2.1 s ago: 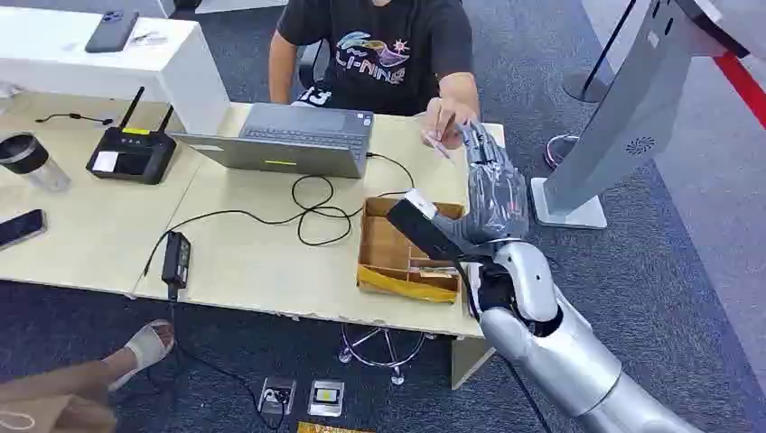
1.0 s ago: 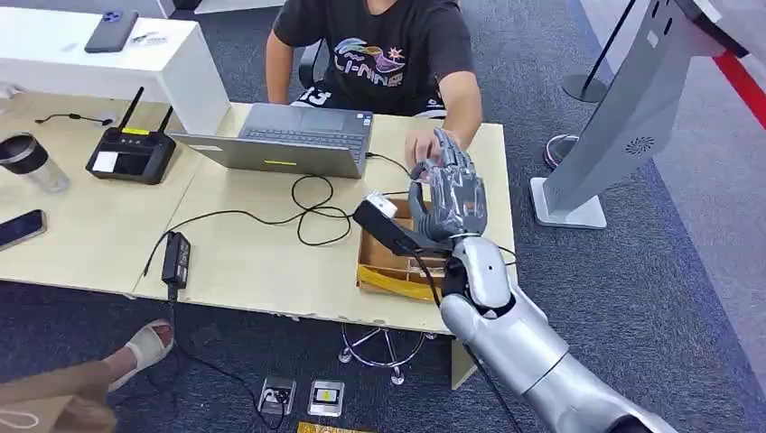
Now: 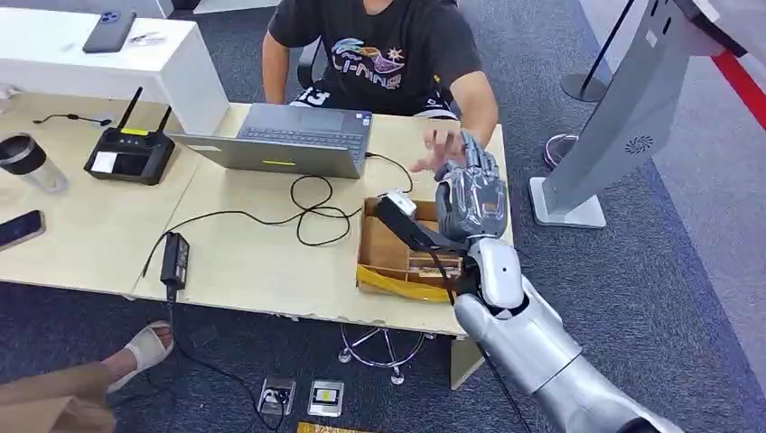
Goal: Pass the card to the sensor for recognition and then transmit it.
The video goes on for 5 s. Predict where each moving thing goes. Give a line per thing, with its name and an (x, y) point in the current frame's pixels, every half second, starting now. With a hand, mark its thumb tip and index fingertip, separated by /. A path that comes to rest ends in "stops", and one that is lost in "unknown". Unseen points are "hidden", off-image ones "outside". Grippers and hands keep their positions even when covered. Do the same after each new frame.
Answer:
white printed card: (457, 178) (481, 190) (494, 213) (495, 246) (497, 263) (500, 273) (503, 282) (500, 258) (483, 188) (462, 134) (452, 131)
five-fingered robot hand: (443, 184)/(438, 175) (468, 195)/(461, 187) (482, 218)/(474, 213) (483, 250)/(476, 245) (487, 267)/(480, 262) (493, 276)/(486, 272) (499, 286)/(492, 281) (492, 264)/(484, 258) (472, 201)/(463, 194) (454, 154)/(443, 146) (442, 152)/(433, 143)
human hand on the right: (413, 169)/(429, 140) (443, 159)/(455, 158) (458, 166)/(467, 175) (456, 169)/(463, 180) (455, 171)/(462, 183) (454, 172)/(461, 184) (452, 173)/(460, 184) (452, 162)/(459, 171) (442, 140)/(452, 156) (425, 132)/(438, 159) (418, 127)/(430, 148)

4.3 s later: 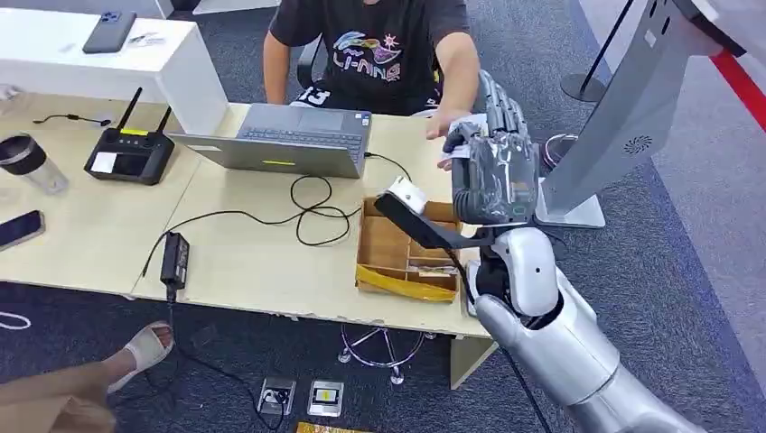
white printed card: (467, 135) (456, 132) (445, 130) (434, 127) (431, 125) hidden hidden (449, 184) (445, 194) stops
five-fingered robot hand: (458, 155)/(448, 147) (447, 153)/(437, 144) (435, 150)/(426, 142) (424, 147)/(415, 139) (422, 145)/(416, 132) (427, 160)/(421, 104) (455, 178)/(460, 95) (526, 215)/(555, 125) (592, 268)/(656, 191) (584, 283)/(668, 242) (550, 287)/(626, 239)
human hand on the right: (429, 134)/(442, 163) (421, 129)/(433, 152) (413, 124)/(425, 142) (406, 118)/(416, 132) (404, 114)/(414, 128) (426, 119)/(435, 133) (444, 141)/(452, 153) (450, 161)/(456, 173) (452, 172)/(462, 181) (450, 182)/(469, 190) (449, 183)/(472, 198)

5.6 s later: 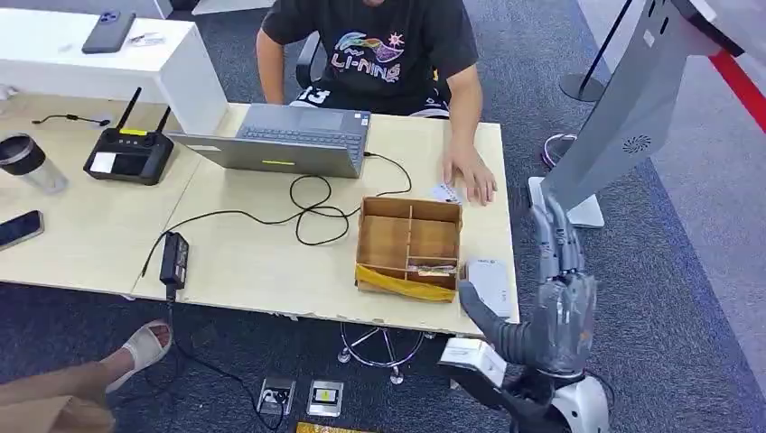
five-fingered robot hand: (464, 285)/(535, 208) (393, 305)/(409, 218) (366, 327)/(358, 246) (374, 319)/(362, 242) (381, 311)/(365, 239) (389, 309)/(375, 239) (406, 299)/(393, 233) (420, 288)/(412, 231) (427, 278)/(425, 243) (437, 279)/(436, 252) (445, 278)/(444, 259)

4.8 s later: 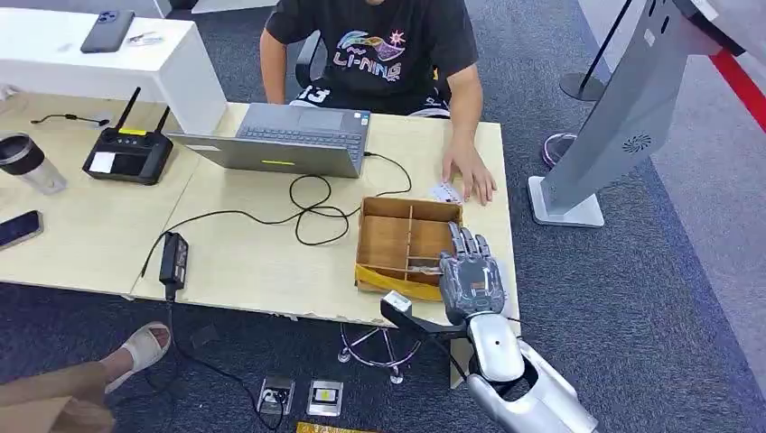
yellow picture card: (432, 270) (431, 272) (428, 267) (418, 233) (392, 179) (364, 138) (375, 134) hidden (395, 190) (436, 187) (435, 240)
five-fingered robot hand: (444, 279)/(443, 257) (446, 278)/(446, 262) (445, 272)/(445, 260) (432, 239)/(433, 226) (412, 190)/(411, 176) (383, 150)/(382, 134) (395, 139)/(394, 120) (374, 144)/(368, 102) (401, 146)/(394, 99) (499, 262)/(527, 196) (531, 384)/(576, 358)
human hand on the right: (445, 181)/(467, 199) (446, 181)/(467, 199) (445, 174)/(466, 190) (434, 142)/(452, 156) (410, 121)/(425, 146) (377, 103)/(393, 128) (374, 121)/(382, 139) (415, 165)/(424, 179) (409, 171)/(418, 184) (444, 173)/(448, 184) (431, 231)/(447, 239)

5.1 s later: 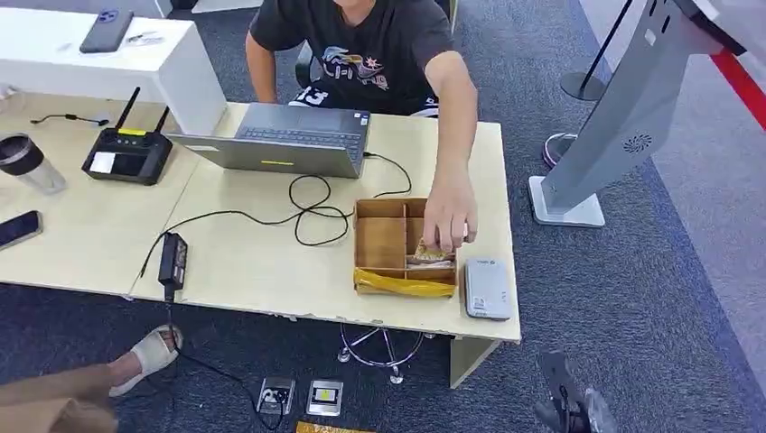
white printed card: hidden hidden (445, 194) (445, 194) (445, 194) (481, 198) (485, 171) (477, 175) (480, 172) (486, 183) (482, 184)
yellow picture card: (434, 251) (430, 263) stops
human hand on the right: (429, 243)/(446, 250) (419, 257)/(418, 282) (391, 202)/(390, 223) (394, 188)/(404, 205) (452, 185)/(489, 202) (481, 187)/(509, 201) (486, 151)/(492, 175) (471, 169)/(483, 178) (471, 169)/(480, 180) (473, 181)/(490, 195) (471, 183)/(485, 201)

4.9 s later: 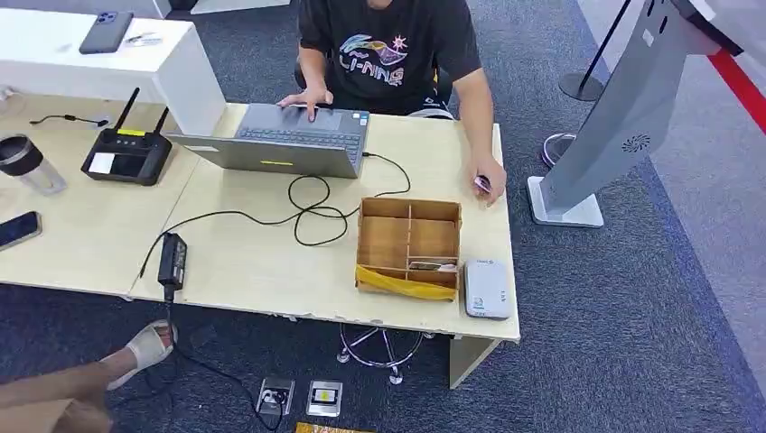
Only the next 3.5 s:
white printed card: (482, 184) (480, 184) (480, 181) (479, 175) (478, 170) stops
human hand on the right: (472, 183)/(486, 201) (470, 183)/(483, 202) (470, 181)/(482, 199) (469, 175)/(488, 194) (467, 170)/(494, 189) stops
human hand on the left: (330, 99)/(311, 118) (335, 100)/(326, 106) outside outside outside outside outside outside

